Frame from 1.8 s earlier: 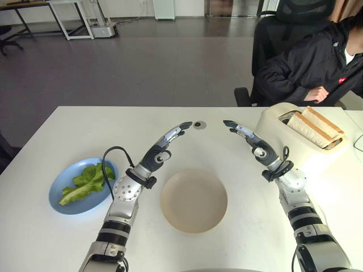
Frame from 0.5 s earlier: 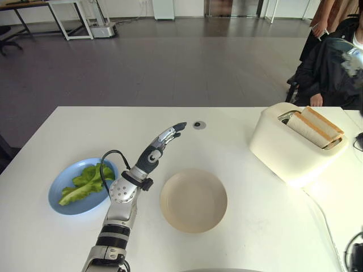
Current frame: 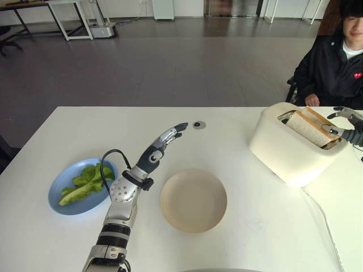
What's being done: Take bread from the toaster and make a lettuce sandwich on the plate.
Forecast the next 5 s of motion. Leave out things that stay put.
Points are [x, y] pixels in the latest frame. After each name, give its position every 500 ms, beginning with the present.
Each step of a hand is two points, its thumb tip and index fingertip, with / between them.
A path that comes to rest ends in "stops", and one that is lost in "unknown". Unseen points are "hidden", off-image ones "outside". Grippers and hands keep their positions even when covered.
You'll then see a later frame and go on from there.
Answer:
white bread slice: [315, 130] [318, 123] [298, 106] [234, 142] [197, 179] [195, 190] [195, 200] stops
green lettuce leaf: [88, 182] [88, 182] [88, 182] [88, 182] [88, 182] [90, 180] [93, 179] [93, 186] [144, 185] [198, 186] [203, 192]
left robot hand: [154, 158]/[188, 124] [153, 159]/[187, 123] [120, 168]/[141, 138] [85, 181]/[85, 160] [82, 188]/[71, 173] [89, 190]/[76, 176] [91, 189]/[82, 177] [75, 185]/[80, 177] [128, 182]/[134, 171] [184, 185]/[191, 169] [188, 195]/[195, 172]
right robot hand: [322, 126]/[327, 117] [325, 122]/[330, 109] [311, 108]/[312, 89] [248, 143]/[241, 128] [209, 181]/[199, 172] [211, 201]/[193, 181] [216, 220]/[189, 184] [217, 215]/[190, 179] [224, 197]/[202, 161] [230, 180]/[213, 144] [232, 179]/[215, 142]

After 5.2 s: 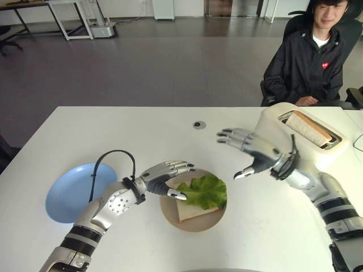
white bread slice: [195, 200] [195, 200] [195, 200] [195, 200] [195, 200] [196, 201] [197, 201] [200, 190] [202, 178] [201, 180] [203, 168]
white bread slice: [305, 136] [305, 136] [312, 121] [273, 139] [202, 177] [202, 191] [201, 190] [203, 180] [204, 169] [204, 169] [206, 158]
green lettuce leaf: [203, 192] [202, 192] [202, 192] [202, 192] [202, 192] [202, 193] [204, 193] [205, 183] [207, 173] [207, 174] [208, 163]
beige plate: [194, 200] [194, 200] [194, 200] [194, 200] [194, 200] [195, 200] [196, 199] [199, 189] [201, 179] [201, 180] [203, 167]
left robot hand: [187, 198]/[195, 170] [181, 182]/[192, 151] [179, 181]/[190, 150] [171, 185]/[182, 144] [159, 192]/[170, 135] [167, 198]/[180, 142] [190, 239]/[207, 196] [197, 223]/[209, 184] [205, 206]/[212, 172] [168, 232]/[175, 219] [168, 214]/[177, 199]
right robot hand: [234, 178]/[217, 141] [310, 135]/[321, 107] [322, 121]/[330, 101] [284, 133]/[285, 118] [212, 163]/[204, 151] [207, 177]/[201, 167] [205, 176]/[201, 165] [231, 184]/[214, 165] [258, 192]/[226, 165] [258, 227]/[244, 215] [258, 208]/[241, 192]

